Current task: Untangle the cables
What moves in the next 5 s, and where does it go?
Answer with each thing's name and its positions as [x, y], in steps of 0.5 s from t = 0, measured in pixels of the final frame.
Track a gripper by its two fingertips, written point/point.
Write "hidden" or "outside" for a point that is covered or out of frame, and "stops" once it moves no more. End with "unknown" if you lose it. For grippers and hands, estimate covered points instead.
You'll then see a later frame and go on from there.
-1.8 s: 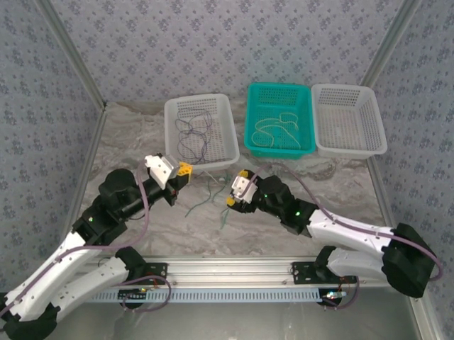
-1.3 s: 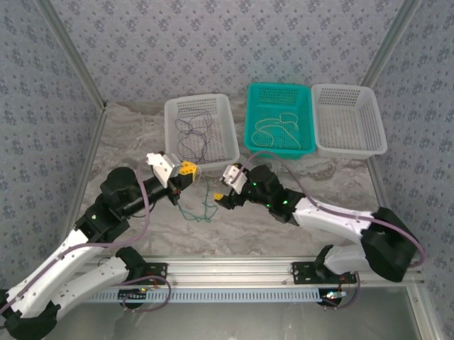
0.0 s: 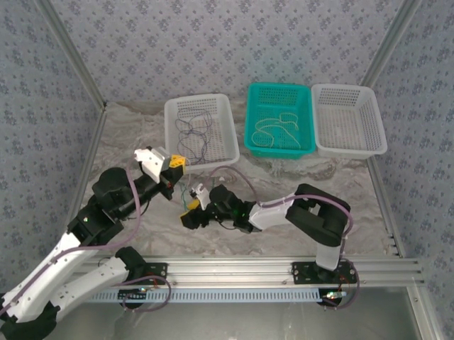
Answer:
white cable: [189, 174] [165, 161] [137, 151] [109, 142] [160, 149] [190, 152] [206, 141] [246, 119] [278, 109] [279, 124] [279, 125]
green cable: [187, 200] [215, 183] [234, 184] [253, 184] [244, 192] [239, 196] stops
green cable: [187, 198] [218, 183] [237, 184] [255, 185] [243, 194] [235, 200] stops
robot's left gripper: [184, 158]/[185, 159] [126, 148]/[126, 148] [113, 142]/[114, 141] [117, 141]/[118, 141] [157, 141]/[157, 141] [183, 142]/[184, 142] [175, 142]/[178, 143] [188, 160]/[203, 182] [189, 167]/[203, 191] [184, 161]/[204, 175] [185, 170]/[208, 175]
robot's right gripper: [180, 216]/[188, 207] [208, 204]/[208, 203] [235, 202]/[237, 202] [244, 203]/[255, 201] [235, 185]/[256, 170] [193, 172]/[205, 149] [188, 169]/[188, 168] [249, 86]/[250, 85] [279, 103]/[290, 104] [274, 119]/[294, 122] [250, 193]/[267, 199]

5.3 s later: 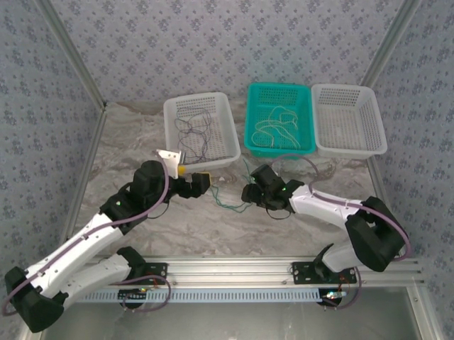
green cable: [239, 196] [241, 195] [240, 187] [235, 188] [233, 188] [247, 180] [286, 171] [335, 160] [355, 135] [351, 115] [342, 117]
green cable: [235, 200] [236, 200] [233, 195] [229, 197] [225, 199] [219, 192] [194, 188] [186, 196] [193, 202] [199, 205] [201, 204]
robot's left gripper: [185, 169]/[208, 174] [184, 171]/[207, 176] [194, 175]/[215, 175] [195, 175]/[216, 171] [212, 179]/[220, 173] [193, 171]/[194, 171] [161, 181]/[162, 181] [142, 185]/[143, 184] [165, 183]/[166, 183] [167, 182]/[168, 182] [168, 180]/[168, 180]
robot's right gripper: [247, 195]/[262, 200] [258, 193]/[258, 193] [257, 180]/[257, 180] [246, 178]/[246, 178] [240, 180]/[240, 180] [259, 171]/[259, 171] [298, 167]/[298, 167] [349, 165]/[350, 165] [358, 149]/[358, 149] [366, 123]/[366, 123] [358, 104]/[359, 129]

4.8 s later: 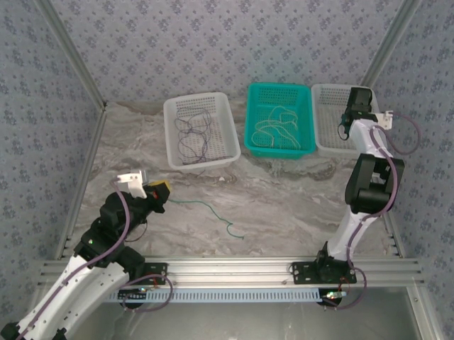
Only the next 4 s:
green cable: [350, 115] [331, 119] [329, 119] [329, 119] [329, 119] [328, 120] stops
green cable: [199, 205] [205, 202] [217, 204] [221, 198] [260, 161] [289, 148] [318, 134] [341, 123] [343, 125]
robot's left gripper: [167, 182]/[168, 182] [175, 177]/[176, 177] [192, 174]/[192, 174] [193, 169]/[193, 169] [178, 166]/[195, 175] [176, 172]/[193, 183] [172, 175]/[190, 183] [136, 166]/[164, 167] [124, 173]/[150, 170]
robot's right gripper: [365, 114]/[364, 129] [322, 102]/[334, 123] [232, 177]/[246, 175] [220, 203]/[220, 203] [260, 156]/[260, 156] [347, 110]/[347, 110] [339, 105]/[352, 116] [318, 147]/[343, 156] [313, 174]/[337, 180]

